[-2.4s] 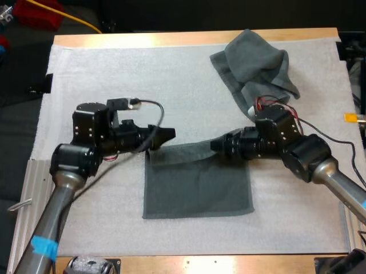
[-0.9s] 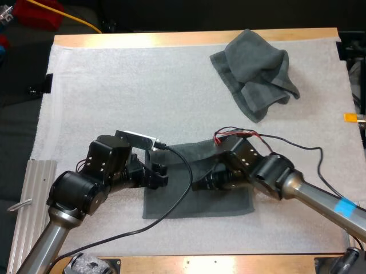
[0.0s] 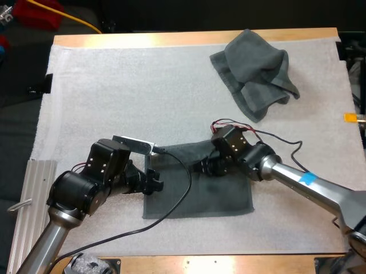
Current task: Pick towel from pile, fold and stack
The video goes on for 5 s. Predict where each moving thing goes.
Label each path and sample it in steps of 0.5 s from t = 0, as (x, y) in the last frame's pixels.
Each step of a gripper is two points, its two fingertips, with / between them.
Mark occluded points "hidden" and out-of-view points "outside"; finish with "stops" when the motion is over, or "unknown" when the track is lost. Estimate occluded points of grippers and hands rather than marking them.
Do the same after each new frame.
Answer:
dark gray towel: (198, 179) (198, 177) (198, 171) stops
robot's left gripper: (136, 167)/(164, 168) (135, 172)/(162, 173) (134, 173)/(161, 175) (131, 179)/(159, 180) (121, 190)/(149, 193) (125, 197)/(153, 200) (124, 202)/(151, 205) stops
robot's right gripper: (202, 163)/(202, 163) (193, 157)/(193, 157) (194, 118)/(196, 118) (197, 116)/(219, 106) (225, 137)/(250, 126) (253, 152)/(280, 140) (266, 190)/(292, 182) (247, 201)/(268, 200) (243, 203)/(262, 207) (238, 202)/(251, 206) (246, 201)/(247, 201)

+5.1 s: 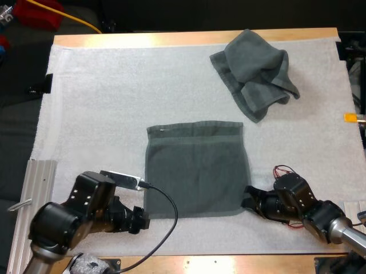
dark gray towel: (198, 170) (198, 170) (198, 170) (198, 170) (198, 170) (198, 170) (198, 170) (198, 176) (199, 183) (200, 183) (200, 172)
robot's left gripper: (125, 209)/(152, 209) (132, 207)/(155, 202) (135, 204)/(155, 195) (141, 209)/(160, 201) (149, 211)/(167, 202) (154, 213)/(167, 206) (156, 211)/(158, 210) (157, 220)/(157, 220) (157, 229)/(157, 229) (165, 206)/(165, 206) (163, 176)/(164, 176)
robot's right gripper: (246, 201)/(247, 201) (245, 203)/(245, 203) (244, 203)/(245, 203) (244, 204)/(244, 204) (244, 204)/(244, 204) (244, 204)/(244, 204) (244, 204)/(244, 204) (244, 201)/(245, 201) (254, 220)/(254, 220) (242, 195)/(243, 195) (238, 175)/(238, 175)

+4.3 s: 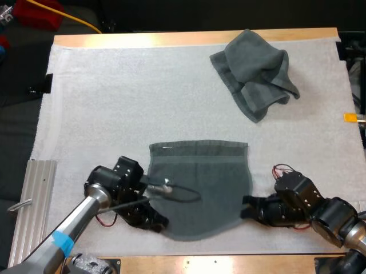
dark gray towel: (200, 187) (200, 177) (200, 167) stops
robot's left gripper: (164, 222)/(165, 222) (162, 186)/(162, 186) (166, 158)/(167, 158) (163, 152)/(163, 152) (158, 157)/(173, 147) (153, 147)/(169, 142) (146, 150)/(163, 148) (147, 161)/(166, 163) (146, 165)/(167, 167) stops
robot's right gripper: (244, 210)/(244, 210) (241, 181)/(241, 181) (240, 161)/(240, 161) (246, 150)/(246, 150) (243, 141)/(249, 147) (239, 137)/(254, 142) (245, 152)/(264, 155) (256, 163)/(280, 159) (253, 169)/(277, 164) (246, 163)/(266, 161) (236, 161)/(251, 163)

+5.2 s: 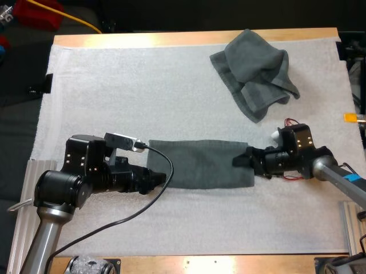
dark gray towel: (200, 164) (200, 164) (218, 163) (240, 161) (241, 161) (231, 161) (227, 161) (225, 162) stops
robot's left gripper: (148, 168)/(168, 169) (151, 169)/(170, 171) (151, 169)/(171, 171) (152, 165)/(171, 167) (152, 160)/(172, 162) stops
robot's right gripper: (236, 163)/(249, 165) (243, 166)/(244, 166) (265, 155)/(265, 155) (298, 152)/(298, 152) (273, 152)/(273, 152) (237, 151)/(237, 151) (221, 157)/(221, 157) (214, 163)/(214, 163) (191, 162)/(208, 160) (183, 168)/(200, 164) (203, 157)/(223, 149)

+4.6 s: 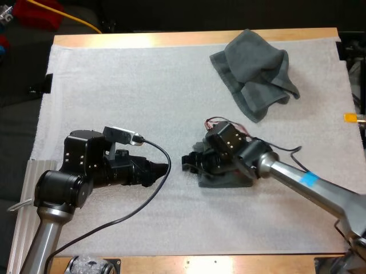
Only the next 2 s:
robot's left gripper: (151, 158)/(171, 160) (151, 158)/(171, 161) (152, 156)/(171, 158) (160, 156)/(177, 154) (184, 159)/(201, 153)
robot's right gripper: (186, 164)/(204, 160) (207, 159)/(230, 149) (224, 165)/(251, 152) (227, 170)/(253, 156) (227, 171)/(253, 155)

